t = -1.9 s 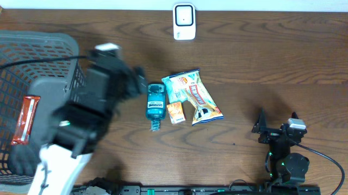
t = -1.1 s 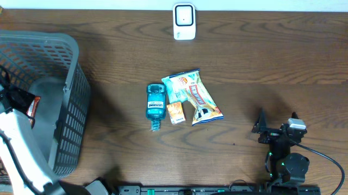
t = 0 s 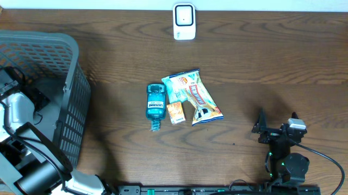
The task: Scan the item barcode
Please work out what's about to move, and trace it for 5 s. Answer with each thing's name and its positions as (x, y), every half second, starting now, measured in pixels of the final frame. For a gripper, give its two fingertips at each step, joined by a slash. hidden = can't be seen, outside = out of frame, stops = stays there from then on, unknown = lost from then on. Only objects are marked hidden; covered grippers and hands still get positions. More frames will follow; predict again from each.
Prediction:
red snack bar: hidden (26, 120) (28, 113) (54, 93) (80, 72) (138, 63) (211, 77) (229, 91) (237, 90) (244, 89) (244, 89)
robot's left gripper: (19, 118)/(37, 103) (25, 126)/(39, 113) (40, 116)/(41, 115) (32, 101)/(32, 101) (46, 73)/(46, 72) (144, 68)/(145, 68) (217, 81)/(218, 81) (221, 96)/(231, 93) (208, 80)/(232, 84) (132, 16)/(169, 28) (109, 43)/(149, 59)

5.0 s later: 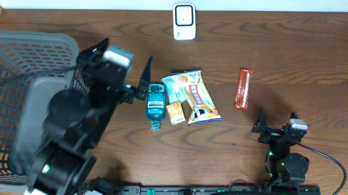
robot's left gripper: (109, 43)/(149, 59) (78, 86)/(125, 114) (30, 182)/outside outside (17, 143)/(71, 148) (84, 101)/(118, 106) (108, 105)/(136, 113) (114, 115)/(139, 121) stops
robot's right gripper: (262, 108)/(290, 113) (249, 110)/(271, 111) (238, 116)/(258, 111) (231, 123)/(248, 114) (230, 124)/(245, 116) (229, 125)/(245, 116) (232, 119)/(250, 115) (211, 104)/(235, 102) (190, 104)/(214, 99) (184, 102)/(207, 95) (197, 101)/(203, 100)

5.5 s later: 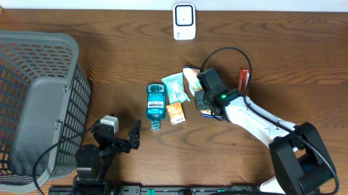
yellow and white snack bag: (200, 92) (201, 99) (203, 109) (205, 118) (206, 118) (206, 111) (207, 107) (210, 107) (209, 115) (206, 128) (206, 128)
robot's right gripper: (202, 97)/(202, 97) (198, 104)/(198, 104) (197, 117)/(197, 117) (207, 126)/(207, 126) (207, 126)/(207, 126) (205, 117)/(205, 117) (209, 112)/(209, 112) (210, 111)/(210, 111) (209, 128)/(209, 128) (208, 136)/(208, 136) (208, 136)/(208, 136)

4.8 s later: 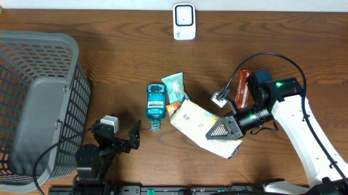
yellow and white snack bag: (206, 128) (206, 128) (205, 124) (204, 112) (208, 88) (212, 63) (208, 27) (207, 21) (211, 26) (230, 39) (268, 50)
robot's right gripper: (208, 136)/(208, 136) (208, 136)/(208, 136) (207, 132)/(207, 132) (205, 119)/(205, 119) (204, 112)/(204, 112) (214, 74)/(214, 74) (215, 40)/(216, 40) (207, 22)/(207, 22) (214, 34)/(214, 33) (246, 40)/(246, 40) (246, 57)/(246, 57)

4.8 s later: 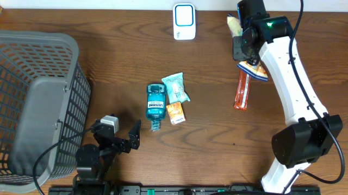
yellow and white snack bag: (247, 48) (300, 54) (329, 72) (343, 92) (346, 100) stops
robot's right gripper: (246, 54)/(246, 54) (287, 50)/(287, 50) (334, 57)/(334, 57) outside (340, 66)/outside (327, 25)/outside (281, 59)/(311, 72) (247, 74)/(274, 84) (237, 85)/(255, 90) (242, 79)/(256, 84) (237, 88)/(248, 91)

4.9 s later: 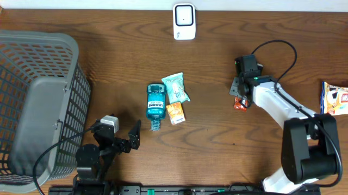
red snack bar: (244, 89) (244, 89) (235, 88) (213, 87) (194, 87) (194, 89) (198, 99) (198, 100) (198, 100) (183, 84) (197, 97)
robot's right gripper: (238, 88)/(248, 92) (236, 86)/(246, 89) (240, 93)/(240, 93) (211, 85)/(211, 85) (193, 89)/(193, 89) (193, 91)/(193, 91) (197, 101)/(197, 101) (197, 103)/(197, 103) (196, 103)/(196, 103) (189, 85)/(189, 85) (201, 97)/(201, 97)

